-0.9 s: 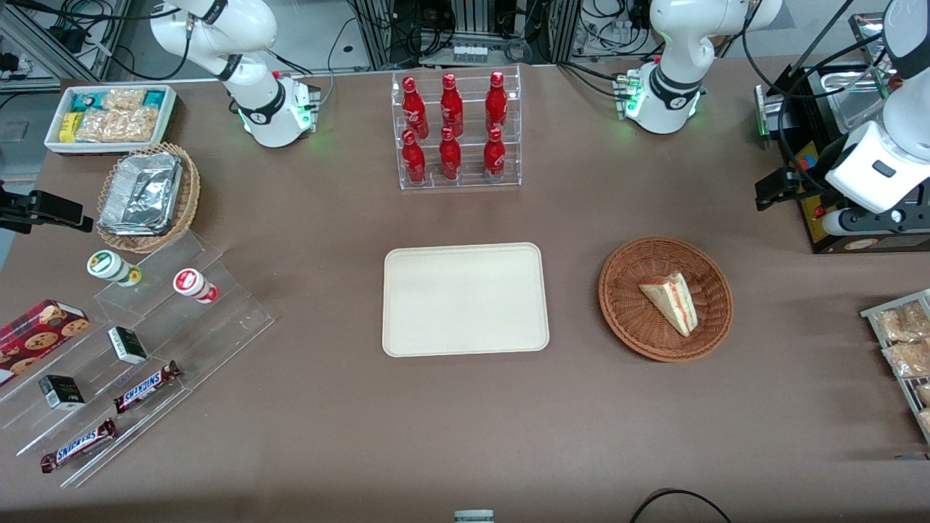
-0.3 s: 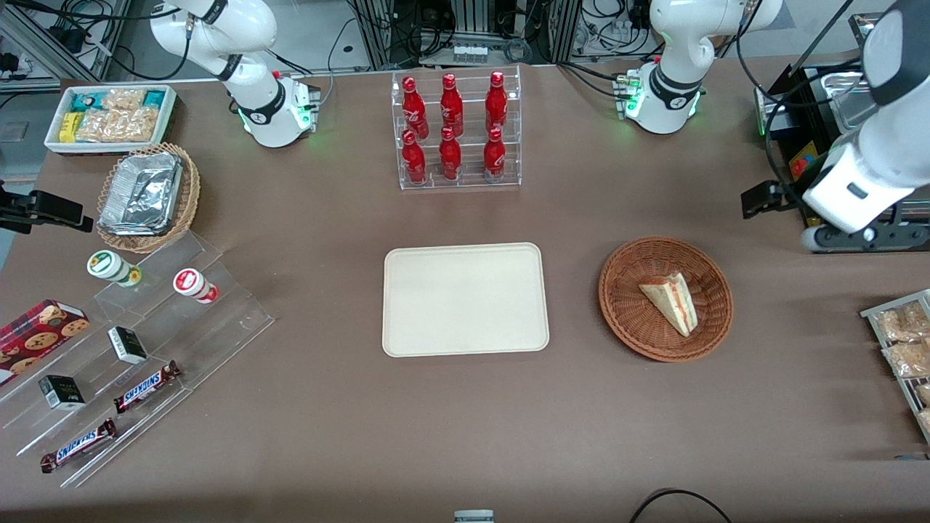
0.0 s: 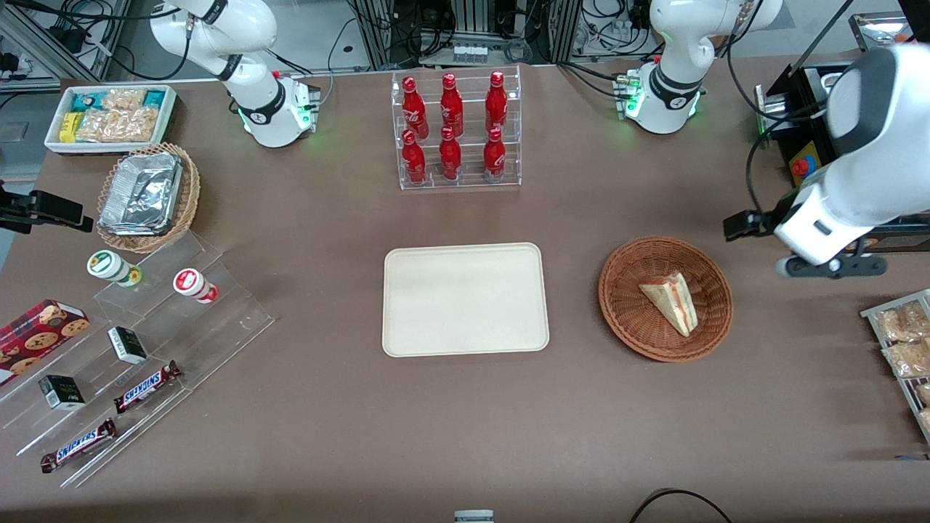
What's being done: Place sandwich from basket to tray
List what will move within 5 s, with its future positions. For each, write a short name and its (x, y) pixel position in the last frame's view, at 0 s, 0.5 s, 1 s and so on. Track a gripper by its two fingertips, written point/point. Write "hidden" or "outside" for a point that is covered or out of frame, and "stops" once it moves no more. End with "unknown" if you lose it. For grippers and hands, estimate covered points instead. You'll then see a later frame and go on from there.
triangular sandwich: (671, 302) (671, 302) (671, 302) (671, 302) (671, 302) (671, 302) (675, 302) (672, 300) (615, 300) (554, 300) (495, 300)
gripper: (730, 236)/(783, 235) (700, 262)/(746, 261) (681, 279)/(719, 264) (670, 299)/(695, 271) (665, 300)/(687, 272) (658, 302)/(680, 275) (667, 293)/(677, 283) (674, 286)/(679, 282) (619, 279)/(625, 277) (539, 275)/(545, 273) (477, 272)/(483, 270)

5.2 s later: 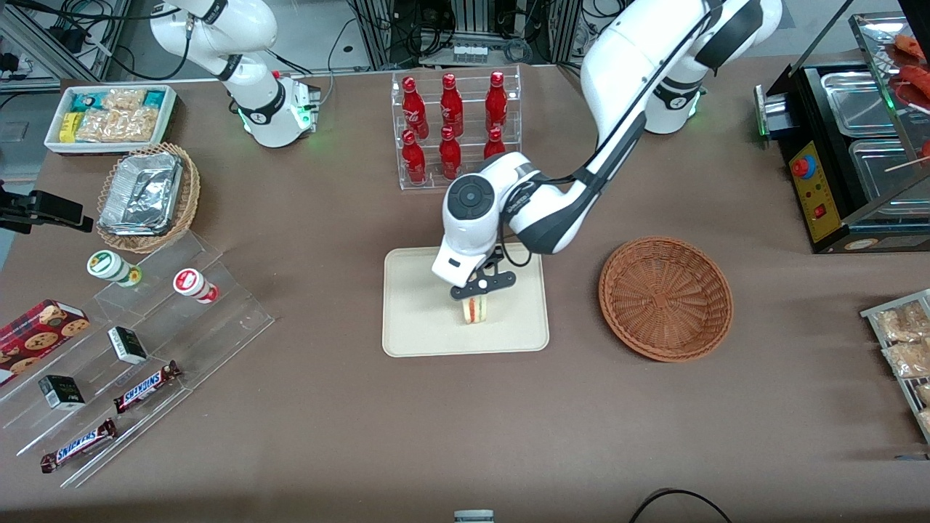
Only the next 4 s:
gripper: (469, 275)/(475, 273) (464, 284)/(470, 282) (454, 285)/(469, 280) (442, 285)/(481, 272) (462, 271)/(506, 257) (545, 282)/(595, 271) (649, 282)/(703, 279) (726, 254)/(783, 258) (782, 217)/(843, 220)

